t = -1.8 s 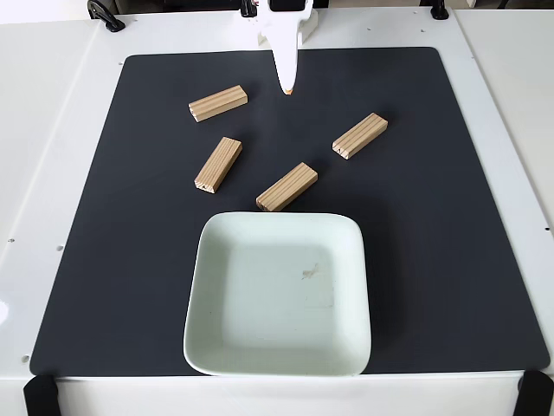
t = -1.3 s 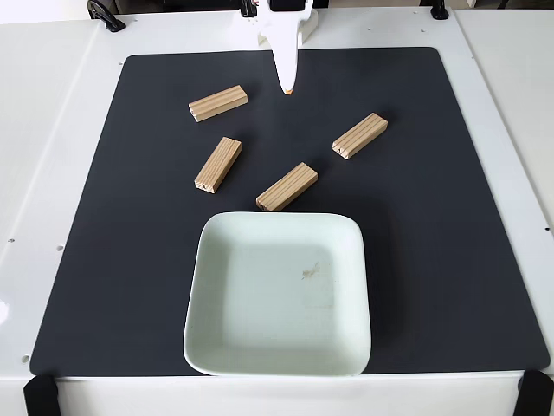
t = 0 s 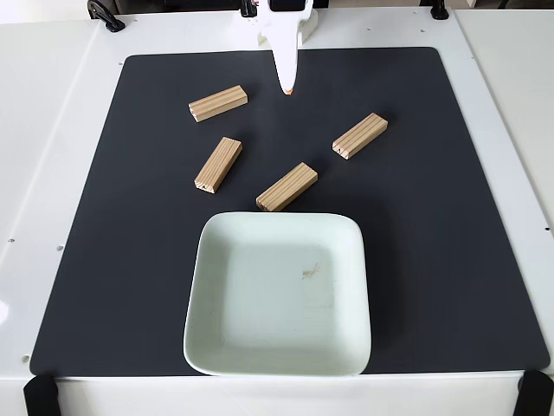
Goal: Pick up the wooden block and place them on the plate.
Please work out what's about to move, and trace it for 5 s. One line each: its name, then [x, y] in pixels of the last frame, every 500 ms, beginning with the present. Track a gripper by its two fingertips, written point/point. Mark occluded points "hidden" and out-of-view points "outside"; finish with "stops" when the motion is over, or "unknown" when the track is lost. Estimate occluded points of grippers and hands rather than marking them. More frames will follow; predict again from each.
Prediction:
gripper: [288, 97]/[288, 97] [288, 97]/[288, 97] [288, 97]/[288, 97] [288, 97]/[288, 97] [298, 95]/[298, 95] [316, 60]/[316, 60] [359, 19]/[359, 19] [372, 67]/[381, 69] [344, 111]/[380, 123] [341, 127]/[371, 140] [354, 131]/[384, 143]

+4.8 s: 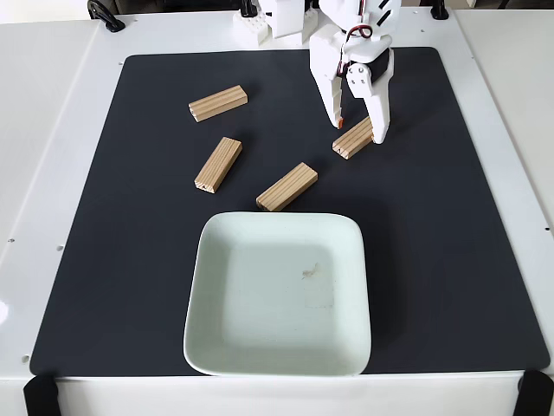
wooden block: [360, 136] [360, 136] [361, 134] [362, 131] [348, 93] [315, 153] [283, 265] [267, 289] [258, 295] [262, 339] [262, 339]
gripper: [343, 133]/[372, 146] [354, 137]/[383, 149] [356, 141]/[386, 154] [358, 139]/[368, 143] [348, 76]/[359, 75] [314, 159]/[318, 162] [291, 261]/[291, 268] [278, 282]/[277, 289] [262, 290]/[260, 297] [268, 282]/[262, 312] [275, 145]/[275, 145]

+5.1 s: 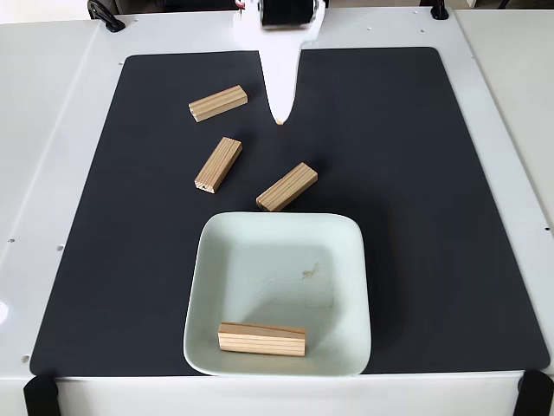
gripper: [278, 122]/[278, 122] [249, 68]/[249, 68] [237, 63]/[237, 63] [209, 74]/[210, 75] [210, 82]/[220, 97] [212, 93]/[222, 108] [213, 98]/[223, 114] [214, 104]/[224, 120] [217, 105]/[227, 122] [220, 107]/[225, 113] [225, 96]/[228, 100]

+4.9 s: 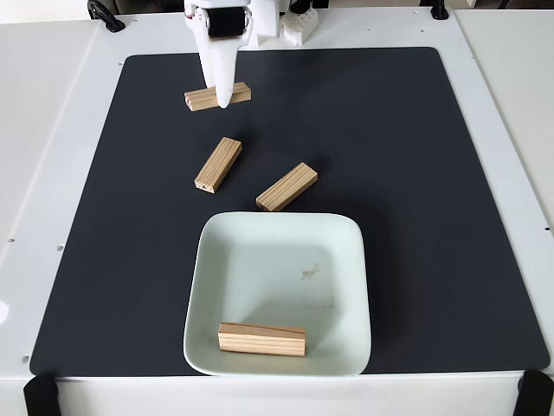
wooden block: [218, 96] [268, 120] [277, 242] [276, 283] [278, 312] stops
gripper: [217, 102]/[220, 107] [267, 129]/[267, 132] [280, 248]/[279, 255] [280, 272]/[279, 279] [281, 271]/[274, 305] [278, 198]/[278, 204] [264, 143]/[264, 143] [274, 167]/[275, 168] [277, 163]/[303, 177] [273, 169]/[295, 184] [277, 177]/[300, 192]

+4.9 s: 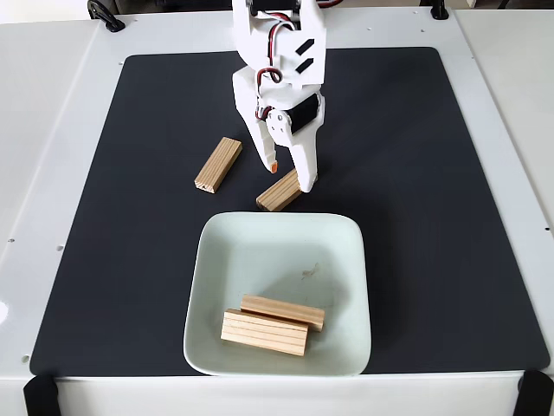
wooden block: [287, 188] [287, 188] [288, 192] [283, 164] [277, 152] [270, 205] [264, 251] [266, 264] [267, 278] stops
gripper: [276, 176]/[299, 192] [282, 178]/[306, 193] [284, 195]/[308, 210] [283, 194]/[292, 200] [282, 133]/[291, 138] [283, 186]/[288, 193] [269, 248]/[268, 256] [268, 249]/[266, 257] [269, 245]/[262, 276] [262, 149]/[263, 149] [216, 99]/[216, 99]

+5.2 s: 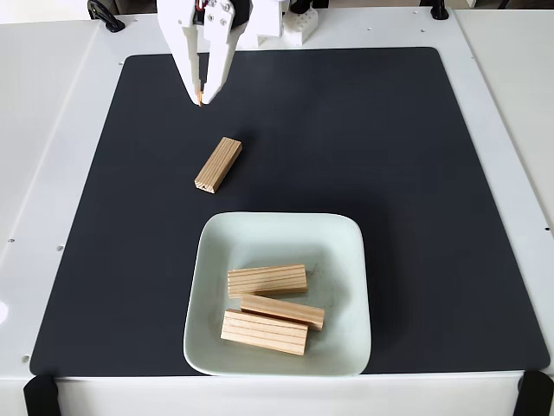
wooden block: [218, 165] [218, 165] [218, 165] [218, 165] [218, 165] [218, 165] [219, 165] [219, 165] [220, 166] [259, 146] [280, 224]
gripper: [200, 107]/[201, 107] [186, 139]/[219, 148] [198, 168]/[235, 179] [210, 162]/[247, 172] [209, 162]/[245, 173] [206, 169]/[243, 180] [209, 169]/[245, 180] [210, 168]/[236, 176] [212, 166]/[222, 169] [253, 148]/[262, 152] [277, 226]/[279, 231]

